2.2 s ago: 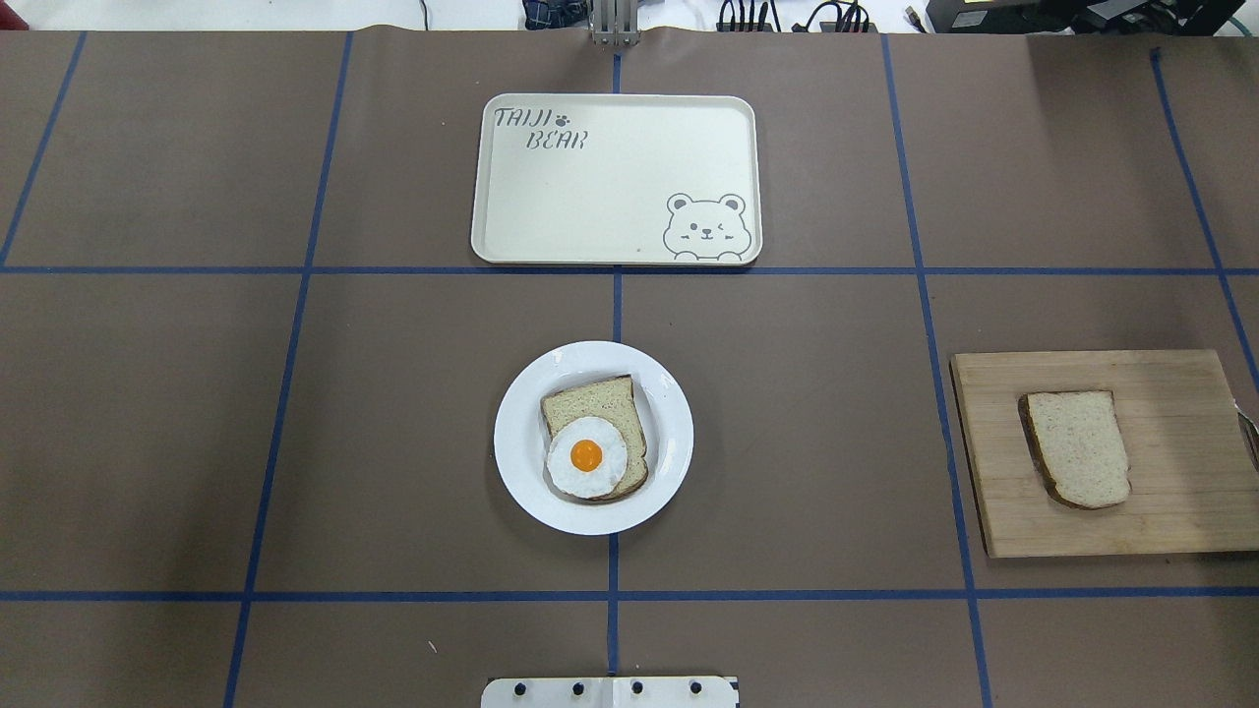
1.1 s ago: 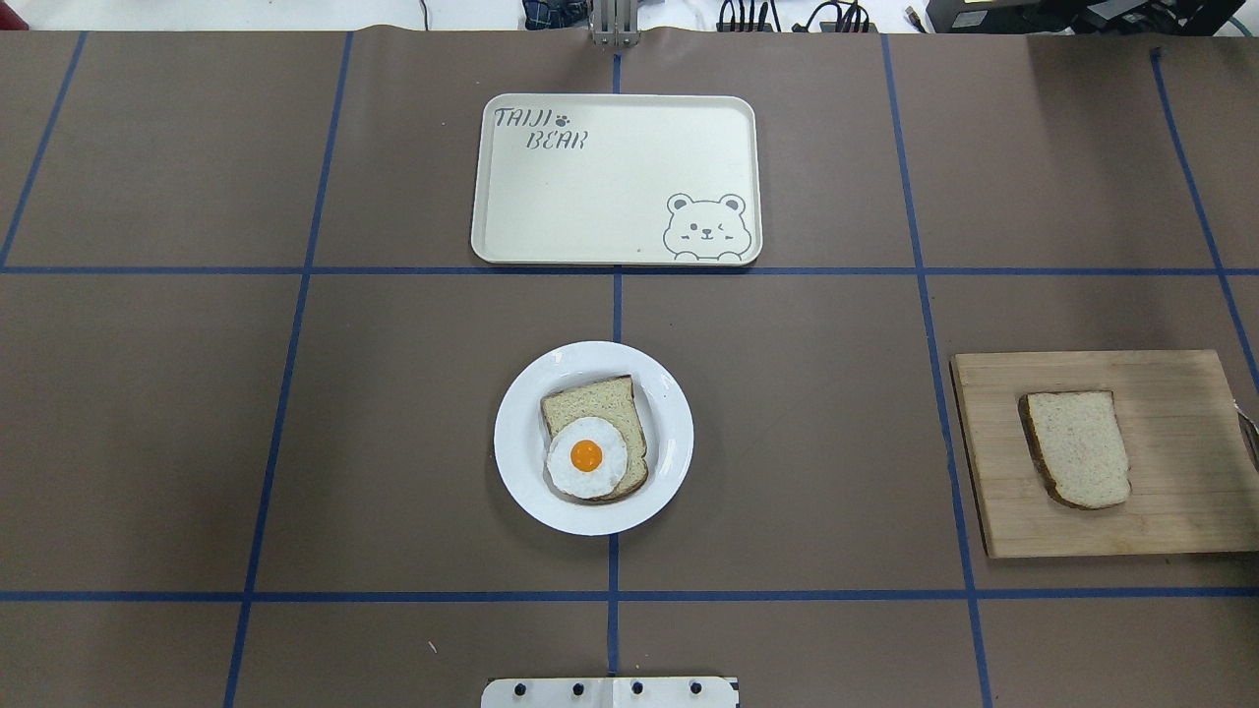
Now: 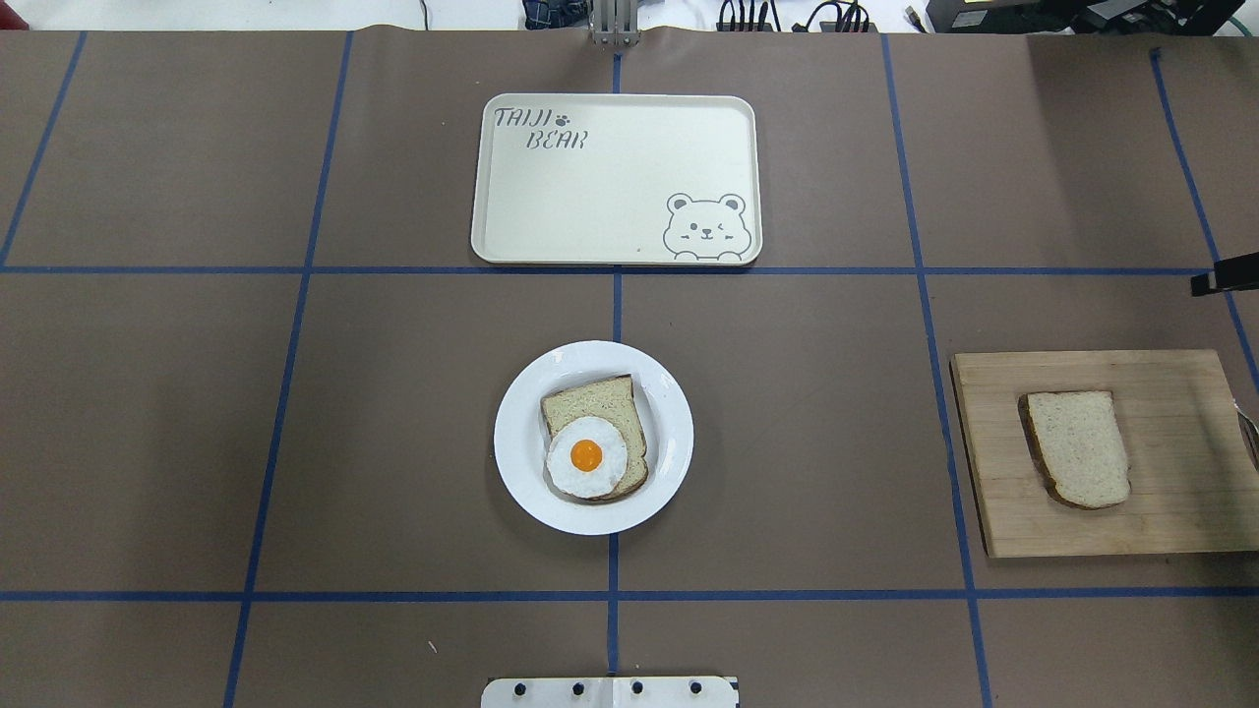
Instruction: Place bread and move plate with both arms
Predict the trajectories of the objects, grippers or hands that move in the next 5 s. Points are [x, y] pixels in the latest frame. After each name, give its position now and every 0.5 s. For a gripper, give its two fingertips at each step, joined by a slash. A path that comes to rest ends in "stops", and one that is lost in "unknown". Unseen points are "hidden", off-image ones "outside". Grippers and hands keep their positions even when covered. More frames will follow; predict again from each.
plain bread slice: [1076, 448] [1076, 448] [1076, 448] [1076, 448] [1073, 450] [1076, 447] [1086, 439] [1036, 404] [945, 349] [843, 303] [659, 355]
robot's right gripper: [1190, 289]/[1255, 292] [1117, 343]/[1172, 354] [1089, 390]/[1136, 395] [1095, 408]/[1121, 410] [1090, 415]/[1114, 416] [1093, 421]/[1096, 421] [1113, 408]/[1115, 408] [1126, 377]/[1127, 377] [1045, 294]/[1046, 294] [873, 253]/[874, 254] [689, 318]/[690, 319]

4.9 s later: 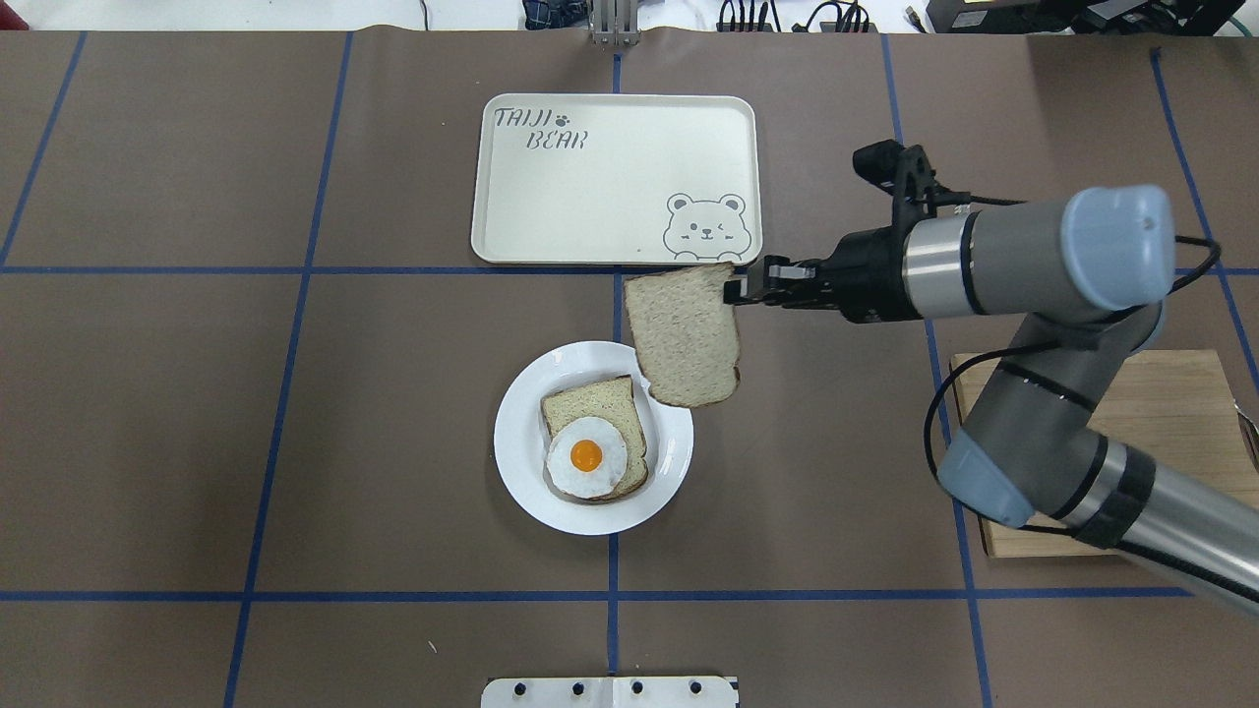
plain bread slice: [683, 334] [591, 414] [587, 432] [596, 442] stops
robot's left gripper: outside outside outside outside outside outside outside [40, 182]/[101, 189] [195, 284]/[247, 264] [346, 350]/[397, 337] [424, 408]/[468, 393]
robot's right gripper: [725, 294]/[726, 295] [621, 381]/[623, 381] [623, 401]/[625, 401] [633, 407]/[635, 407] [619, 409]/[648, 409] [655, 338]/[727, 344] [849, 215]/[923, 219] [1101, 198]/[1172, 186] outside outside outside

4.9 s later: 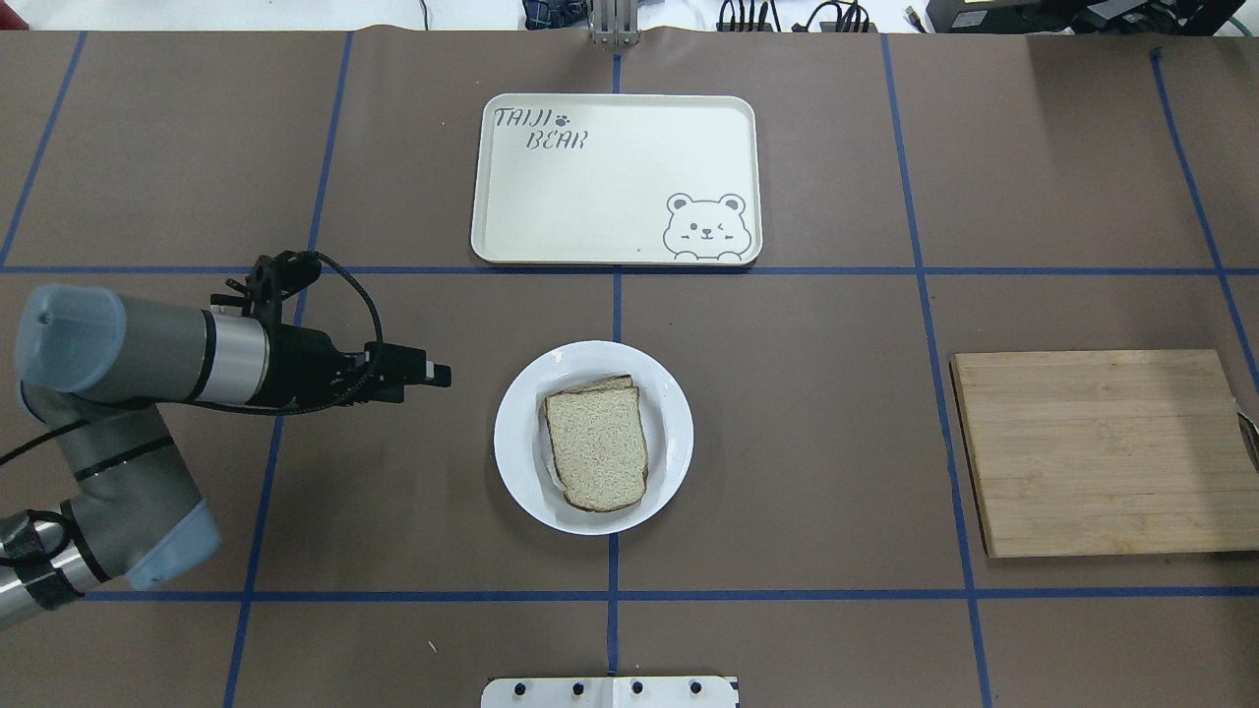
plain bread slice: [596, 448] [596, 448] [596, 448] [596, 448] [596, 448] [596, 448] [599, 450] [616, 457] [625, 435] [628, 370] [620, 276]
round white plate: [594, 437] [594, 437] [594, 437] [594, 437] [594, 437] [594, 437] [597, 437] [608, 437] [611, 419] [612, 363] [603, 276]
bread slice with fried egg: [594, 439] [594, 439] [594, 439] [594, 439] [594, 439] [594, 439] [597, 439] [609, 441] [613, 422] [614, 365] [603, 276]
robot's left gripper: [403, 392]/[450, 377] [477, 436]/[498, 429] [476, 445]/[497, 438] [487, 456]/[508, 449] [502, 473]/[520, 468] [513, 477]/[526, 474] [523, 479]/[533, 475] [535, 476]/[539, 474] [540, 471]/[542, 469] [557, 412]/[559, 410] [562, 336]/[562, 334]

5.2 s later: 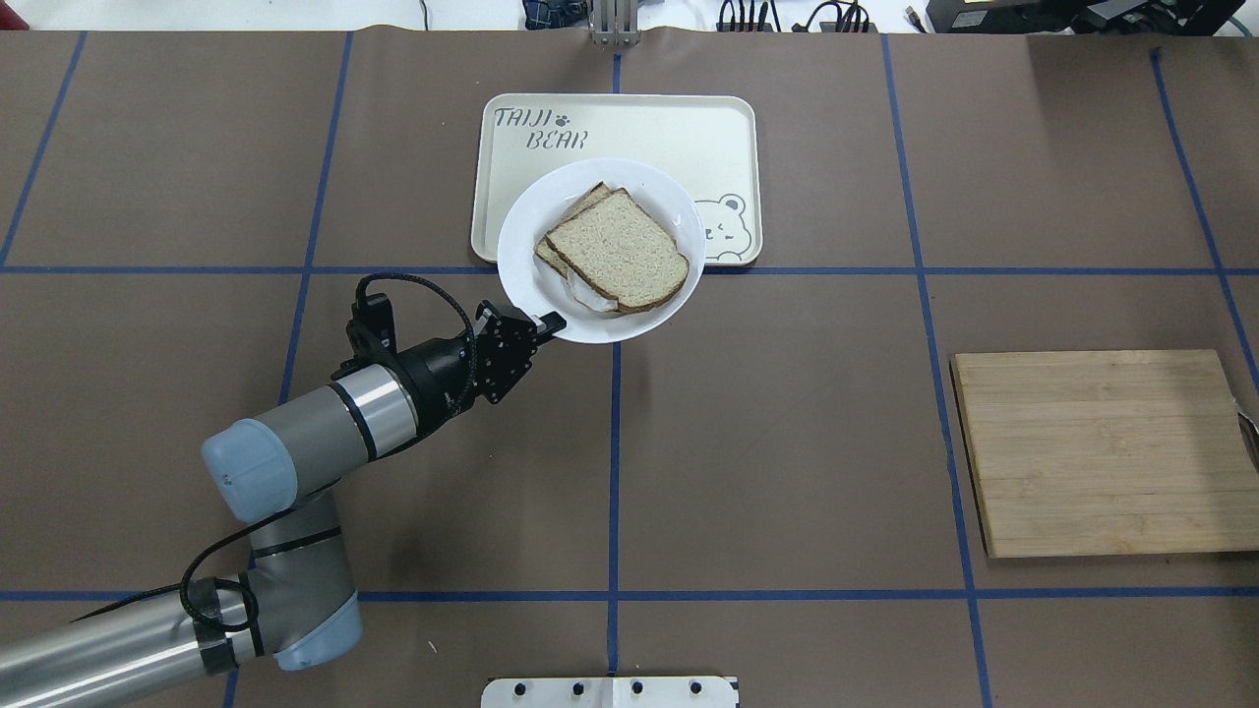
plain bread slice: [618, 248] [635, 196] [620, 147] stops
round white plate: [600, 250] [613, 198] [598, 152] stops
bread slice with fried egg: [600, 250] [611, 199] [598, 154] [602, 155] stops
robot's left gripper: [565, 320]/[565, 317] [591, 270]/[591, 267] [589, 216]/[590, 213] [598, 207]/[598, 204] [610, 220]/[616, 199] [621, 244]/[641, 183] [610, 281]/[649, 227] [534, 286]/[607, 278] [375, 223]/[451, 252] [83, 145]/[161, 188] outside

